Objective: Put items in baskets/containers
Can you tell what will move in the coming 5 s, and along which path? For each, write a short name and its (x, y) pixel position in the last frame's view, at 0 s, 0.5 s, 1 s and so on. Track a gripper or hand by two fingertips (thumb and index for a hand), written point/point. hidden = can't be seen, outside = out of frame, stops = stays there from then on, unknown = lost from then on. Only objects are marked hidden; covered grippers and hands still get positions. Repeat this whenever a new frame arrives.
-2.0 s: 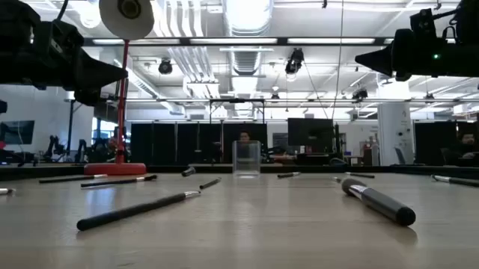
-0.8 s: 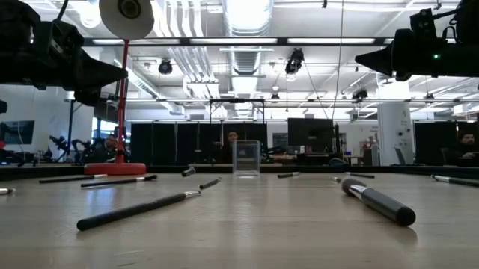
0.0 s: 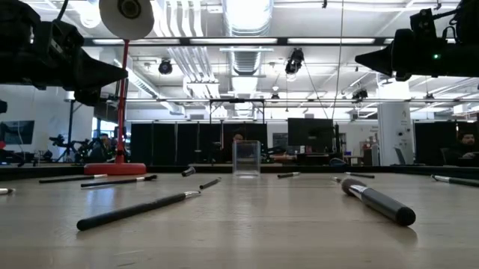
small black makeup brush: (360, 176) (360, 176) (360, 176) (361, 176) (364, 176) (364, 176) (364, 176) (366, 174) (372, 171) (335, 140) (300, 113)
robot's left gripper: (125, 79)/(125, 79) (126, 76)/(126, 76) (125, 75)/(125, 75) (127, 83)/(127, 83) (126, 83)/(126, 83) (126, 90)/(126, 90) (126, 91)/(126, 91) (126, 92)/(126, 92) (126, 96)/(126, 96) (136, 74)/(136, 74) (140, 81)/(140, 81)
robot's right gripper: (354, 60)/(354, 61) (354, 59)/(354, 61) (357, 52)/(357, 53) (349, 94)/(349, 94) (349, 143)/(349, 143) (347, 165)/(353, 165) (347, 174)/(352, 174) (349, 175)/(349, 175) (348, 168)/(348, 168) (318, 127)/(318, 127) (287, 77)/(288, 77)

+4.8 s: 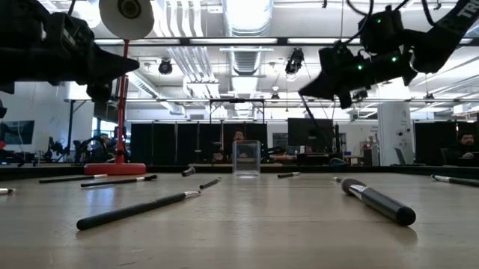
small black makeup brush: (312, 114) (277, 111) (245, 111) (245, 123) (246, 134) (247, 142) (246, 149) (245, 153) stops
hand on the right: outside outside outside outside outside (388, 18)/(397, 2) (395, 29)/(408, 6) (408, 31)/(420, 5) outside outside outside
robot's left gripper: (139, 78)/(139, 78) (141, 83)/(141, 83) (141, 83)/(141, 83) (141, 84)/(141, 84) (141, 83)/(141, 83) (141, 83)/(141, 83) (141, 83)/(141, 83) (141, 83)/(141, 83) (141, 84)/(141, 84) (142, 91)/(142, 91) (143, 96)/(143, 96)
robot's right gripper: (297, 92)/(297, 92) (259, 73)/(259, 73) (239, 95)/(239, 95) (238, 111)/(238, 111) (240, 117)/(240, 117) (242, 123)/(242, 123) (242, 125)/(242, 125) (241, 127)/(244, 128) (246, 117)/(246, 118) (267, 102)/(267, 102) (286, 107)/(286, 107)

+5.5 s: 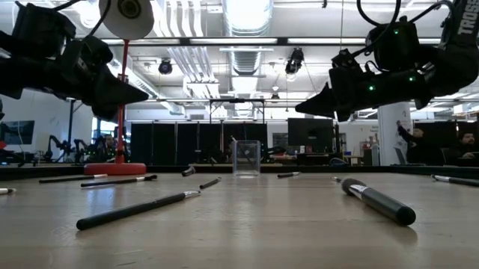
black makeup brush with silver ferrule: (73, 179) (73, 179) (73, 179) (73, 179) (73, 179) (73, 179) (73, 179) (73, 179) (73, 177) (125, 135) (148, 93)
robot's left gripper: (146, 96)/(146, 96) (148, 104)/(148, 104) (144, 115)/(144, 115) (129, 137)/(129, 137) (101, 150)/(103, 150) (96, 166)/(100, 166) (104, 167)/(108, 167) (98, 175)/(102, 176) (110, 173)/(110, 173) (160, 114)/(160, 114) (167, 56)/(167, 56)
robot's right gripper: (295, 110)/(295, 110) (294, 110)/(294, 110) (294, 110)/(294, 110) (293, 109)/(293, 109) (291, 107)/(291, 107) (291, 107)/(291, 107) (291, 107)/(291, 107) (291, 107)/(291, 107) (291, 107)/(291, 107) (289, 103)/(289, 103) (260, 78)/(260, 78)

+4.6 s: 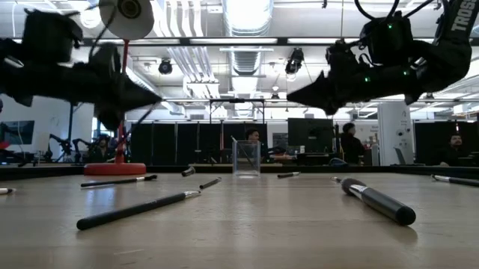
black makeup brush with silver ferrule: (138, 125) (151, 85) (191, 80) (211, 76) (213, 75) (215, 83) (225, 88) (242, 95) (255, 105) (250, 128) (248, 143)
robot's left gripper: (162, 97)/(162, 97) (171, 51)/(171, 51) (211, 42)/(211, 42) (228, 41)/(228, 41) (229, 38)/(229, 38) (226, 42)/(226, 37) (184, 48)/(182, 44) (161, 83)/(161, 83) (161, 85)/(161, 85) stops
robot's right gripper: (286, 98)/(286, 98) (249, 80)/(249, 80) (226, 60)/(226, 67) (219, 50)/(221, 59) (218, 52)/(219, 53) (219, 65)/(219, 65) (225, 73)/(225, 74) (254, 72)/(254, 73) (246, 98)/(246, 98) (237, 121)/(238, 121) (242, 129)/(242, 130)

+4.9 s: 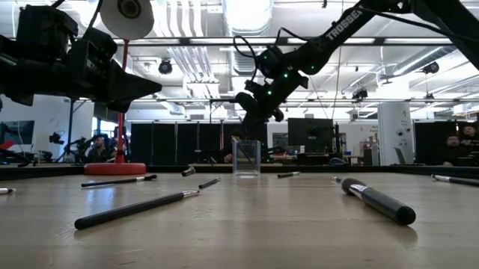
black makeup brush with silver ferrule: (249, 142) (245, 149) (243, 152) stops
robot's left gripper: (160, 87)/(160, 87) (160, 87)/(160, 87) (160, 89)/(160, 89) (160, 92)/(160, 92) (160, 93)/(160, 93) (157, 104)/(157, 104) stops
robot's right gripper: (241, 129)/(241, 129) (241, 129)/(243, 130) (243, 122)/(244, 122) (256, 103)/(256, 103) (297, 74)/(297, 74) (356, 104)/(356, 104) (451, 143)/(451, 143) outside outside outside outside

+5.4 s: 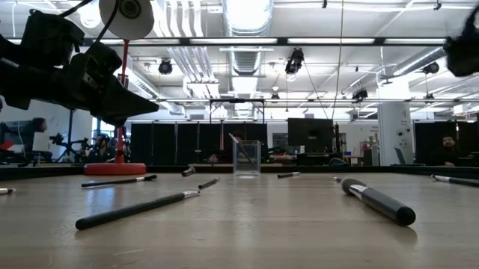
thin black makeup brush: hidden (424, 102) (288, 100) (252, 91) (245, 107) (242, 124) (244, 137) (247, 147) (245, 151) stops
robot's left gripper: (157, 107)/(157, 107) (156, 108)/(156, 108) (156, 110)/(156, 110) (157, 110)/(157, 110) (157, 111)/(157, 111) (157, 111)/(157, 111) (157, 110)/(157, 110) (157, 110)/(157, 110) (157, 110)/(157, 110) (157, 110)/(157, 110) (155, 136)/(155, 136)
robot's right gripper: outside (376, 85)/(376, 85) (257, 61)/(257, 61) (238, 61)/(238, 62) (239, 88)/(240, 88) (233, 105)/(233, 105) (237, 120)/(237, 120) (242, 128)/(242, 128) (240, 127)/(243, 129) (247, 122)/(248, 122) (266, 100)/(266, 100)

